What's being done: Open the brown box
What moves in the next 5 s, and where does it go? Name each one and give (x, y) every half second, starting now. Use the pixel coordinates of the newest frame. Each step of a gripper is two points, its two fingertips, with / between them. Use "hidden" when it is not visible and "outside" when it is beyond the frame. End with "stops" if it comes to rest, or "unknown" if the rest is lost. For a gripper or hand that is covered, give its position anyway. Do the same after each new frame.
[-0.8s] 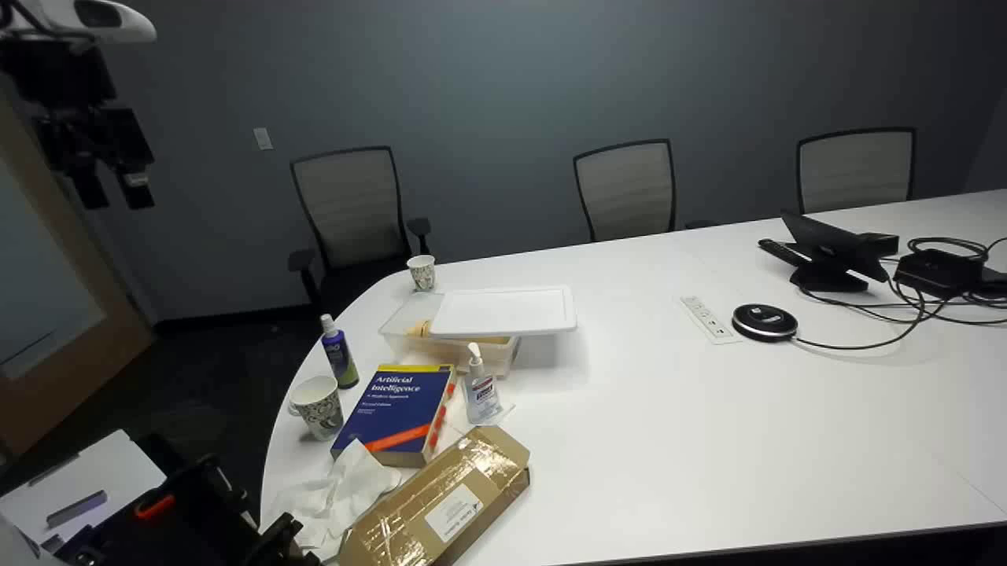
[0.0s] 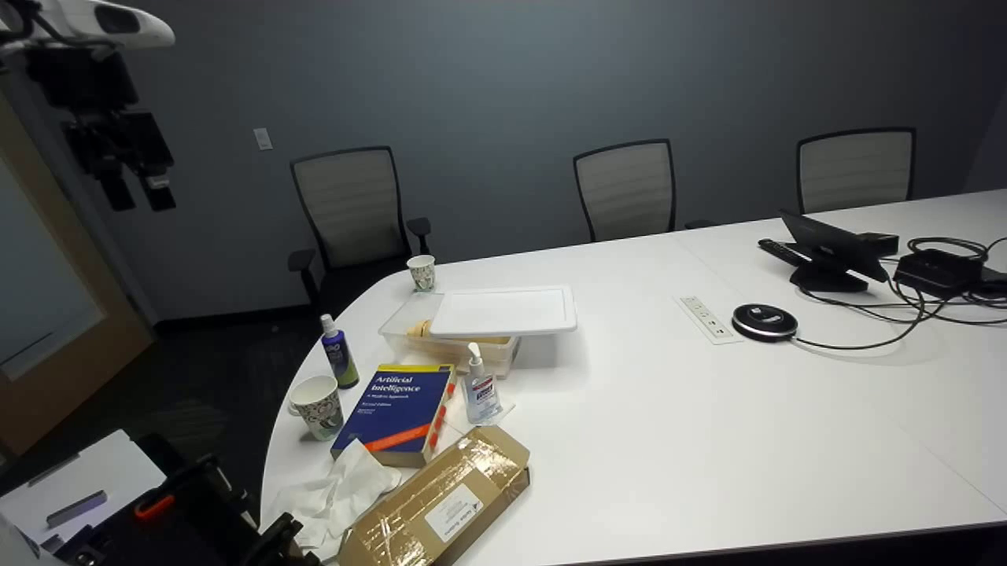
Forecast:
gripper: (169, 207)/(130, 207) (298, 245)/(277, 251) (356, 326)/(347, 330) (371, 409)/(363, 410) (381, 455)/(369, 454) (403, 476)/(389, 476) (411, 487)/(397, 488) (414, 489)/(402, 492) (425, 483)/(416, 489) (437, 455)/(429, 466) (444, 434)/(437, 445)

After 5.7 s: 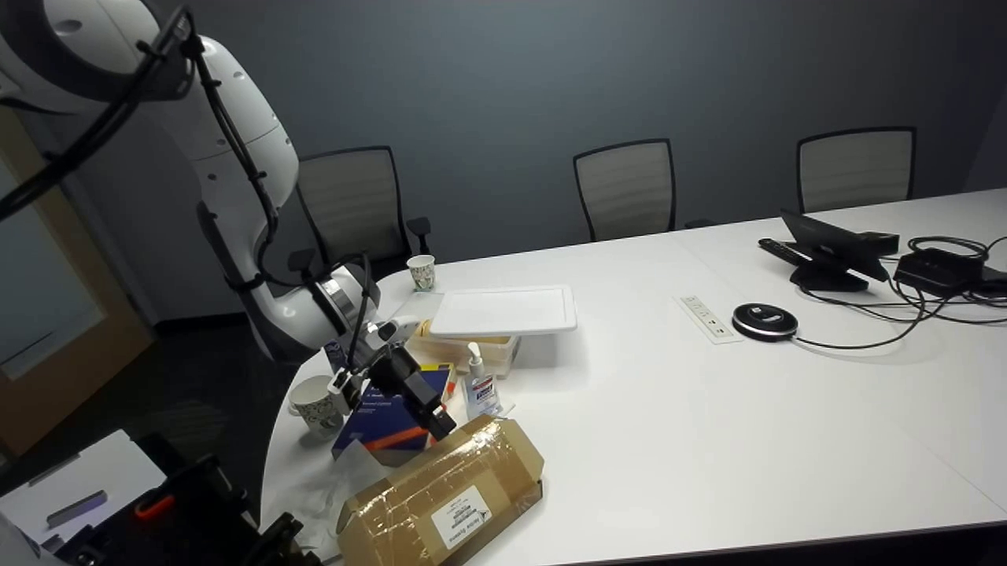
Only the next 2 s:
gripper: (450, 430)/(444, 441) (444, 429)/(440, 441) (442, 427)/(439, 439) (444, 409)/(444, 423) (432, 403)/(432, 410)

